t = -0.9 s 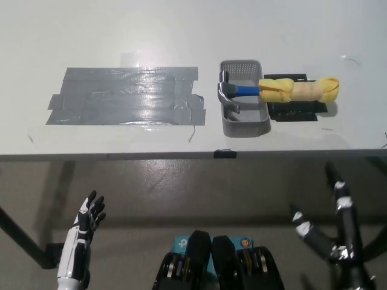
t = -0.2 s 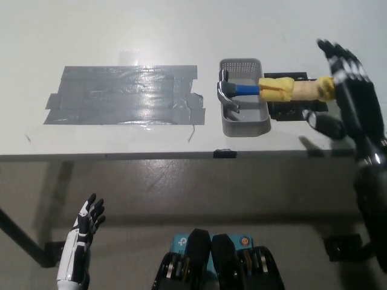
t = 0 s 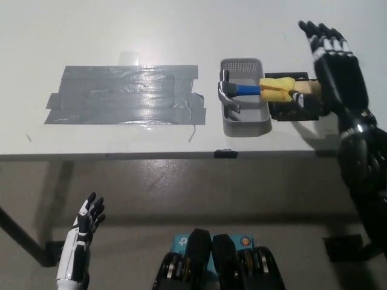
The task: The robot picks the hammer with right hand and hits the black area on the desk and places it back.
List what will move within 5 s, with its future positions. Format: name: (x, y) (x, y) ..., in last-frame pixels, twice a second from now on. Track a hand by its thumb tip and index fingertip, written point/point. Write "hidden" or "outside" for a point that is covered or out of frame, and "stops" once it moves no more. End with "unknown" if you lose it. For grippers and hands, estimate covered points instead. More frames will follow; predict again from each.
claw hammer with yellow-wrapped blue handle: (279, 90) (279, 90) (279, 90) (281, 92) (283, 92) (294, 80) (324, 70) (352, 87) (354, 102) (347, 106) (366, 66)
left white robot hand: (84, 214)/(94, 193) (84, 214)/(94, 192) (83, 213)/(93, 191) (83, 213)/(93, 191) (84, 211)/(94, 190) (85, 208)/(95, 187) (86, 207)/(95, 185) (85, 207)/(95, 186) (84, 204)/(93, 183) (83, 199)/(91, 176) (83, 198)/(91, 176)
right black robot hand: (290, 92)/(300, 22) (273, 116)/(282, 48) (272, 115)/(281, 54) (282, 112)/(286, 70) (282, 112)/(286, 76) (285, 105)/(297, 64) (319, 98)/(333, 59) (350, 112)/(360, 75) (358, 124)/(364, 93) (353, 128)/(356, 96) (364, 95)/(376, 58)

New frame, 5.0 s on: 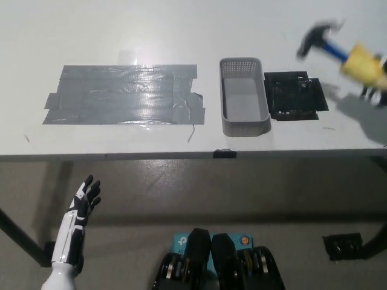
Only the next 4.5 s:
claw hammer with yellow-wrapped blue handle: (366, 66) (380, 2) (330, 115) (337, 108) (351, 67) (337, 92) (336, 100) stops
right black robot hand: (364, 95)/(376, 58) (365, 27)/(386, 0) (338, 134)/(337, 103) (349, 127)/(345, 95) (357, 89)/(358, 56) (334, 109)/(337, 74) (323, 97)/(337, 46) (318, 82)/(348, 19) (304, 127)/(343, 58) (287, 207)/(326, 141)

